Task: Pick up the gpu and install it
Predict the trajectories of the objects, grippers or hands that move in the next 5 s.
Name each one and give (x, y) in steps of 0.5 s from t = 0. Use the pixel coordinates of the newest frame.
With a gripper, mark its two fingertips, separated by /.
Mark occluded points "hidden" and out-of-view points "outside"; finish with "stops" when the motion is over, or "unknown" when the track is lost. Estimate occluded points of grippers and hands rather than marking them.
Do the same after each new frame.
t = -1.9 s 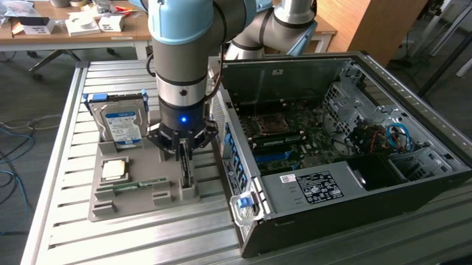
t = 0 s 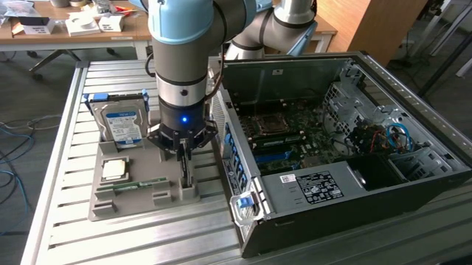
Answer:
graphics card: (184, 157) (184, 153) (184, 149) (183, 145) (183, 140) (182, 132) (182, 124) (181, 116) (181, 107) (180, 97) (179, 86)
gripper: (190, 158)/(182, 159) (190, 157)/(182, 158) (189, 154)/(181, 155) (189, 148)/(180, 149) (188, 140)/(180, 141) (187, 133)/(179, 134) (187, 125)/(178, 125) (186, 116)/(176, 117) (185, 107)/(175, 107) (184, 96)/(174, 97) (183, 85)/(173, 86)

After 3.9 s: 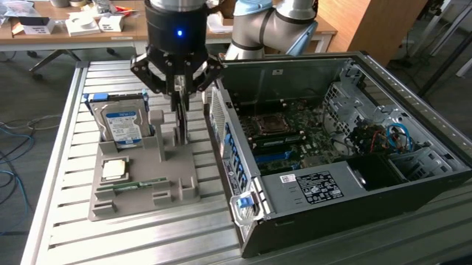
graphics card: (181, 109) (180, 99) (179, 88) (179, 77) (180, 74) (183, 73) (196, 72) (210, 72) (223, 72) (236, 71) (249, 70)
gripper: (185, 108)/(176, 109) (184, 98)/(174, 99) (184, 88)/(173, 88) (183, 77)/(172, 77) (183, 74)/(171, 75) (187, 74)/(176, 74) (199, 73)/(188, 73) (213, 71)/(203, 72) (227, 70)/(217, 70) (240, 69)/(230, 69) (253, 67)/(244, 68)

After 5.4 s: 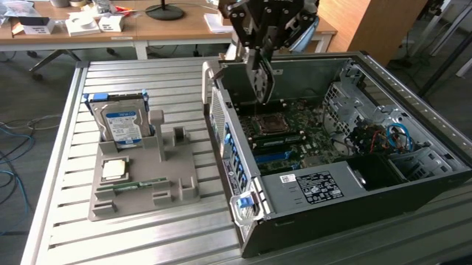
graphics card: (259, 69) (274, 68) (286, 67) (298, 66) (307, 66) (316, 65) (320, 65) (320, 66) (318, 70) (315, 73) (314, 76)
gripper: (263, 66)/(254, 67) (276, 65)/(267, 66) (288, 64)/(279, 64) (299, 63)/(291, 63) (311, 62)/(302, 62) (321, 61)/(313, 61) (326, 60)/(318, 61) (325, 62)/(317, 63) (324, 67)/(316, 67) (322, 71)/(314, 71) (320, 75)/(313, 75)

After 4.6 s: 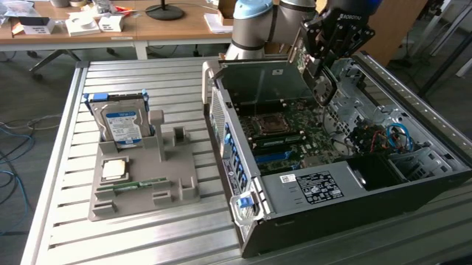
graphics card: (315, 74) (314, 77) (312, 80) (311, 83) (314, 84) (319, 83) (320, 83) (321, 83) (322, 83) (320, 86) (319, 88)
gripper: (322, 72)/(314, 72) (320, 76)/(313, 76) (319, 80)/(311, 80) (318, 82)/(310, 82) (320, 82)/(312, 82) (326, 81)/(319, 81) (327, 81)/(320, 81) (329, 81)/(322, 81) (329, 81)/(322, 82) (328, 85)/(321, 85) (327, 86)/(320, 86)

